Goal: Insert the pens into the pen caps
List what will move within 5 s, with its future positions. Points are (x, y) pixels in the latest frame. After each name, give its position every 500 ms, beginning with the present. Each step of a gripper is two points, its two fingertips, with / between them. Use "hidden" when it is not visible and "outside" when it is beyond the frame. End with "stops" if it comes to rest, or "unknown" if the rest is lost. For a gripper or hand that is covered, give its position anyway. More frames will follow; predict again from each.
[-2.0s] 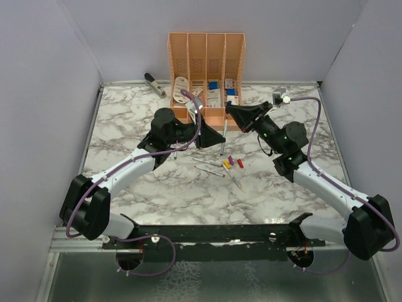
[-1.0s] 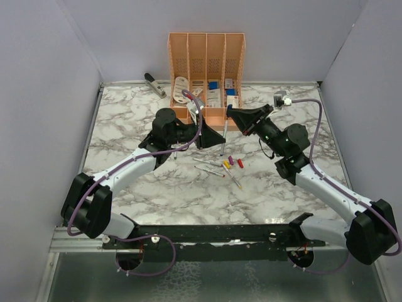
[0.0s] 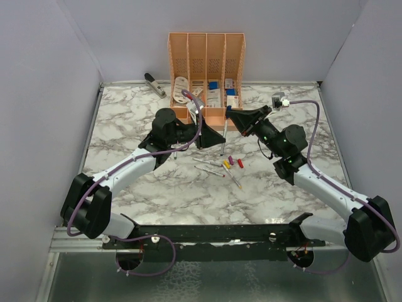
white pen with blue tip: (224, 137) (224, 136) (223, 135) (219, 133) (215, 132) (201, 131) (188, 144) (184, 149) (178, 147) stops
blue pen cap: (229, 110) (226, 118) (224, 117) (221, 118) (216, 117) hidden hidden hidden hidden hidden hidden
white pen with green end: (176, 146) (176, 146) (176, 146) (176, 146) (176, 146) (176, 146) (176, 146) (176, 146) (171, 146) (166, 145) (166, 145)
robot's left gripper: (225, 139)/(225, 139) (225, 138)/(225, 138) (223, 135)/(224, 135) (219, 133)/(220, 133) (215, 133)/(215, 133) (201, 129)/(201, 129) (186, 148)/(186, 148) (184, 148)/(185, 148) (176, 145)/(181, 145) (177, 142)/(182, 142) (177, 137)/(182, 137)
robot's right gripper: (229, 111)/(230, 110) (227, 118)/(228, 118) (224, 119)/(224, 119) (221, 120)/(222, 120) (215, 121)/(216, 120) (209, 120)/(213, 118) (221, 117)/(226, 116) (223, 120)/(228, 118) (223, 123)/(228, 121) (224, 124)/(228, 123) (224, 150)/(227, 149)

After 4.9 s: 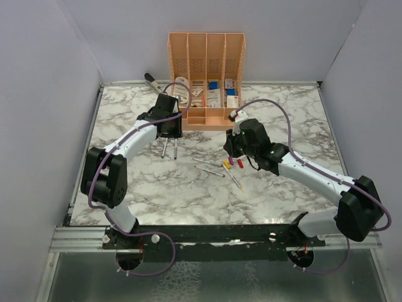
white pen with red tip: (209, 171) (209, 171) (209, 171) (209, 171) (209, 171) (209, 171) (210, 171) (208, 170) (208, 159) (214, 135) (214, 130)
robot's left gripper: (177, 135)/(182, 135) (181, 141)/(186, 141) (190, 152)/(195, 152) (190, 156)/(194, 156) (185, 159)/(189, 159) (183, 160)/(188, 160) (183, 160)/(187, 160) (181, 159)/(185, 158) (181, 155)/(185, 155) (205, 147)/(209, 149) (212, 138)/(215, 141)
robot's right gripper: (224, 146)/(227, 145) (223, 158)/(226, 157) (221, 161)/(223, 160) (217, 169)/(220, 167) (211, 175)/(214, 171) (208, 172)/(212, 169) (206, 174)/(210, 170) (202, 172)/(203, 172) (204, 155)/(206, 155) (213, 129)/(214, 129) (213, 126)/(215, 126)

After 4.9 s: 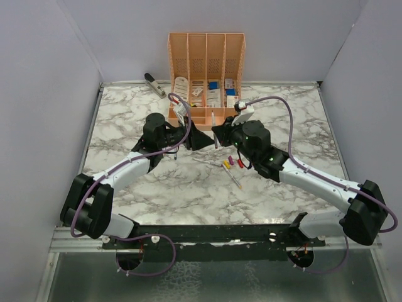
white pen with red tip: (214, 130) (211, 131) (208, 131) (207, 133) (202, 142) (202, 146) (205, 148) (206, 147) (206, 147) (205, 146) (215, 148)
red pen cap: (240, 163) (240, 163) (240, 163) (240, 163) (240, 163) hidden hidden (240, 163) (239, 163) hidden (231, 113)
robot's left gripper: (212, 138)/(215, 141) (212, 138)/(215, 141) (213, 139)/(215, 140) (214, 139)/(214, 140) (205, 152)/(206, 152) (204, 155)/(205, 155) (208, 157)/(209, 158) (209, 156)/(210, 157) (209, 155)/(210, 156) (208, 156)/(209, 156) (219, 157)/(219, 158)
robot's right gripper: (214, 127)/(215, 126) (211, 127)/(212, 127) (207, 130)/(208, 130) (209, 129)/(211, 129) (237, 126)/(242, 126) (240, 159)/(248, 158) (238, 166)/(247, 165) (236, 164)/(243, 162) (239, 163)/(241, 163) (241, 154)/(242, 154) (233, 112)/(235, 112)

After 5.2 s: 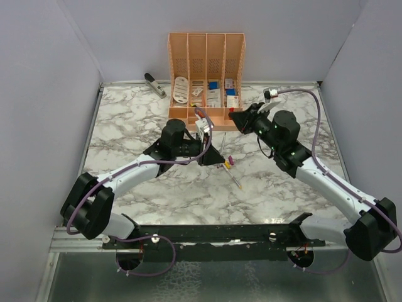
white pen with red tip: (222, 150) (223, 149) (225, 148) (225, 148) (225, 147) (225, 147) (225, 147) (225, 147) (225, 144) (224, 141) (220, 137)
red pen cap: (231, 113) (231, 114) (231, 116) (229, 118) (229, 120) (229, 120) (229, 120) (228, 121) (227, 124) (225, 124) (220, 121)
robot's left gripper: (224, 158)/(225, 159) (229, 156)/(229, 157) (229, 155)/(229, 156) (229, 154)/(229, 155) (229, 154)/(230, 155) (229, 155)/(229, 156) (229, 155)/(229, 156) (229, 155)/(229, 156) (229, 152)/(229, 153) (229, 147)/(230, 148) (222, 142)/(223, 143)
robot's right gripper: (231, 113)/(232, 112) (232, 115)/(233, 114) (230, 116)/(231, 116) (229, 119)/(230, 119) (228, 121)/(230, 120) (229, 121)/(230, 120) (229, 121)/(230, 120) (228, 122)/(229, 121) (226, 126)/(227, 126) (226, 126)/(227, 126) (219, 124)/(220, 123)

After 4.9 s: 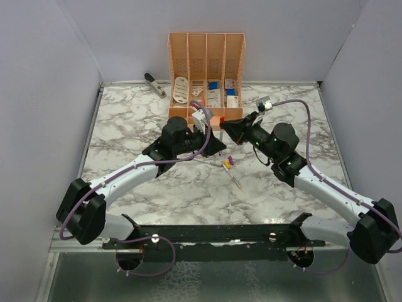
white pen with red tip: (221, 138) (213, 136) (208, 132) (204, 130) (189, 140) (186, 147) stops
red pen cap: (222, 121) (215, 120) (210, 117) (205, 116) hidden hidden hidden (192, 138) stops
robot's left gripper: (224, 143)/(225, 144) (216, 142)/(217, 143) (210, 140)/(212, 140) (207, 133)/(208, 134) (192, 143)/(193, 143) (187, 152)/(189, 152) (187, 155)/(189, 155) (186, 155)/(190, 155) (185, 155)/(189, 155) (183, 154)/(188, 154) (184, 150)/(190, 150)
robot's right gripper: (221, 124)/(223, 123) (213, 125)/(215, 124) (209, 122)/(211, 121) (208, 122)/(215, 119) (224, 115)/(232, 113) (226, 119)/(234, 117) (226, 122)/(233, 120) (224, 123)/(231, 122) (224, 124)/(231, 122) (222, 126)/(229, 125) (223, 131)/(229, 129)

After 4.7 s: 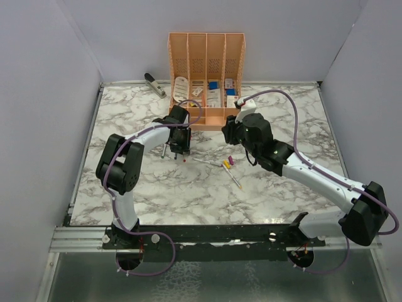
white pen with purple tip: (208, 162) (208, 162) (208, 162) (208, 162) (208, 163) (208, 160) (209, 150) (217, 131) (222, 127) (222, 129) (220, 130)
robot's left gripper: (184, 153)/(189, 153) (181, 143)/(187, 142) (166, 150)/(173, 149) (165, 151)/(172, 149) (166, 150)/(173, 148) (166, 150)/(172, 149) (174, 143)/(179, 142) (199, 136)/(203, 138) (219, 136)/(221, 140) (221, 134)/(223, 138) (222, 133)/(224, 137)
robot's right gripper: (223, 128)/(230, 126) (215, 153)/(222, 149) (204, 160)/(210, 155) (202, 165)/(207, 159) (202, 164)/(206, 160) (203, 160)/(203, 159) (203, 138)/(204, 137) (216, 125)/(217, 124) (220, 120)/(221, 120) stops

